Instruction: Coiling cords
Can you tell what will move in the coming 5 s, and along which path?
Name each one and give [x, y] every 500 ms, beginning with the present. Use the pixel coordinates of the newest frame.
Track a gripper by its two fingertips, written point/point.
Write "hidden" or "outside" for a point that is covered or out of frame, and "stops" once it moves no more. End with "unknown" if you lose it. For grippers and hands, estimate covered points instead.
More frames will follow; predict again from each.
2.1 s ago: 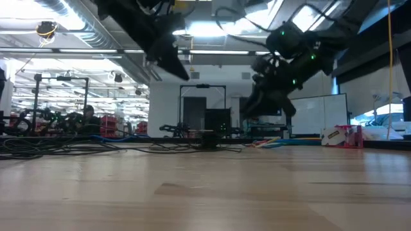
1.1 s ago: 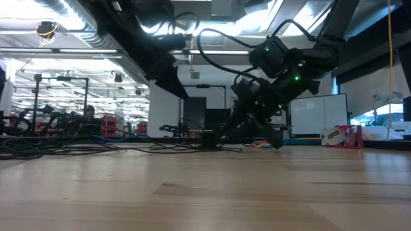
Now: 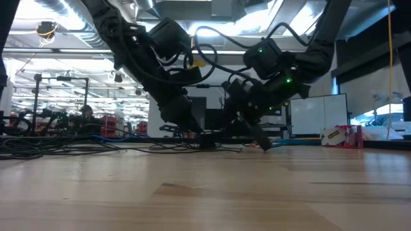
black cord spool: [207, 141] [207, 137] [221, 128] [232, 115] [227, 108] [224, 105] [223, 103] [220, 101] [217, 98] [214, 94] [210, 71]
robot's left gripper: [197, 128]/[199, 132] [197, 121]/[199, 125] [198, 58]/[201, 58] [202, 57]/[205, 56] [211, 89]/[213, 91] [189, 89]/[190, 90] [192, 85]/[193, 84] [206, 84]/[206, 84] [211, 90]/[212, 90] [212, 89]/[212, 89] [204, 66]/[204, 66]
robot's right gripper: [215, 139]/[212, 131] [216, 133]/[216, 132] [227, 119]/[227, 119] [243, 109]/[243, 109] [232, 103]/[232, 103] [230, 101]/[230, 101] [229, 100]/[229, 100] [226, 98]/[226, 98] [222, 94]/[222, 94] [222, 94]/[222, 94] [254, 69]/[253, 69]

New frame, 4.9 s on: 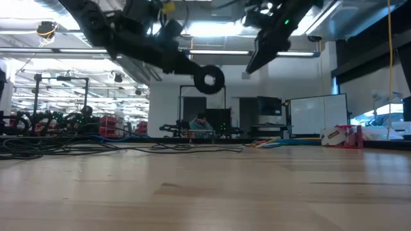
black cord spool: [209, 80] [213, 38] [214, 39] [211, 33] [201, 11] hidden hidden [191, 22] stops
robot's left gripper: [205, 73]/[205, 73] [208, 34]/[208, 34] [209, 35]/[209, 35] [209, 34]/[209, 34] outside outside outside [183, 14]/[183, 14] [185, 18]/[186, 18] stops
robot's right gripper: [249, 73]/[248, 72] [241, 75]/[242, 74] [233, 82]/[233, 81] [225, 86]/[225, 86] [238, 113]/[238, 113] [239, 115]/[239, 115] [232, 93]/[232, 92] [222, 59]/[220, 51] [204, 59]/[202, 47] [191, 63]/[189, 52] [191, 65]/[190, 62]

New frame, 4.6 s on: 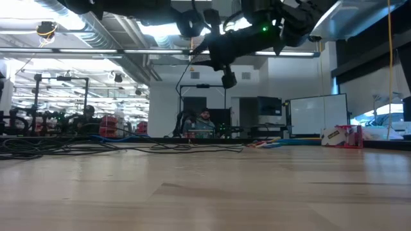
black cord spool: [190, 24] [190, 25] [190, 27] [196, 22] [203, 15] [202, 15] [201, 15] [200, 18] [200, 21] [202, 30] [198, 30]
robot's left gripper: [185, 19]/[186, 19] [185, 20]/[186, 20] [185, 22]/[186, 22] [194, 14]/[194, 14] [199, 11]/[199, 11] [199, 11]/[199, 11] [199, 8]/[199, 8] [199, 7]/[199, 7] [199, 12]/[199, 10] [198, 0]/outside [222, 7]/[224, 4]
robot's right gripper: [192, 65]/[189, 57] [191, 66]/[190, 60] [200, 64]/[198, 55] [231, 18]/[231, 16] [215, 13]/[215, 14] [211, 7]/[211, 9] [206, 14]/[207, 15] [206, 15]/[206, 15] [207, 19]/[207, 19] [209, 26]/[209, 26] [205, 22]/[205, 22]

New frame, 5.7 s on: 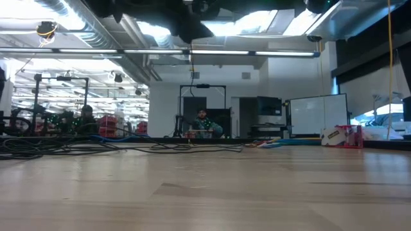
black cord spool: [205, 8] [205, 8] [205, 8] [205, 5] [204, 3] [205, 1] hidden hidden [226, 20] [230, 37] [218, 40]
robot's left gripper: [209, 31]/[214, 34] [184, 25]/[188, 28] [203, 25]/[204, 22] [204, 28]/[204, 28] [218, 48]/[218, 48] [223, 8]/[223, 8] [237, 21]/[237, 21] [223, 72]/[223, 72] [199, 68]/[199, 68] [194, 33]/[194, 33] [216, 13]/[216, 13]
robot's right gripper: [214, 4]/[214, 4] [214, 5]/[214, 5] [214, 6]/[214, 6] [214, 6]/[214, 6] outside outside outside outside [234, 14]/[234, 14] [238, 36]/[238, 36] [224, 34]/[224, 34]

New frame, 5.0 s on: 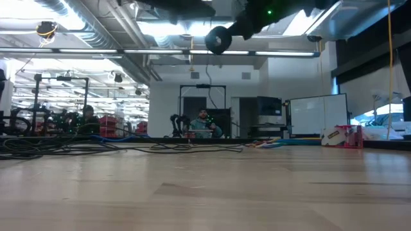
black cord spool: [218, 40] [211, 26] [215, 15] [219, 5] [220, 3] [220, 3] [220, 3] [220, 3] [221, 12] [224, 29] [225, 30]
robot's left gripper: [216, 13]/[216, 13] [232, 30]/[233, 30] [222, 58]/[222, 58] [219, 63]/[219, 63] [217, 67]/[219, 68] [211, 62]/[212, 63] [210, 63]/[211, 63] [208, 67]/[208, 67] [199, 83]/[199, 83] [185, 50]/[185, 50] [176, 52]/[176, 52]
robot's right gripper: [224, 34]/[224, 34] [217, 21]/[217, 21] outside outside outside [227, 0]/[227, 0] outside outside outside [229, 23]/[229, 23] [231, 25]/[231, 25]

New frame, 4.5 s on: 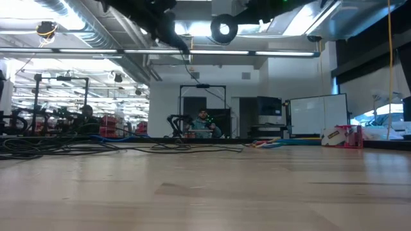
black cord spool: [224, 29] [225, 30] [224, 50] [218, 49] [217, 39] [217, 29] [219, 23] [222, 24] [222, 22] [218, 11] hidden
robot's left gripper: [185, 50]/[185, 50] [176, 52]/[176, 52] [195, 21]/[195, 21] [220, 20]/[220, 20] [230, 51]/[230, 51] [212, 75]/[212, 75] [212, 80]/[212, 81] [209, 83]/[209, 83] [189, 73]/[189, 73] [198, 82]/[198, 82] [188, 84]/[188, 84]
robot's right gripper: [229, 23]/[229, 23] [231, 25]/[231, 25] [231, 47]/[231, 47] [224, 44]/[224, 44] [218, 33]/[218, 33] [222, 23]/[222, 23] [226, 20]/[226, 20] [230, 17]/[230, 17] [231, 26]/[231, 26] [224, 3]/[224, 3] outside

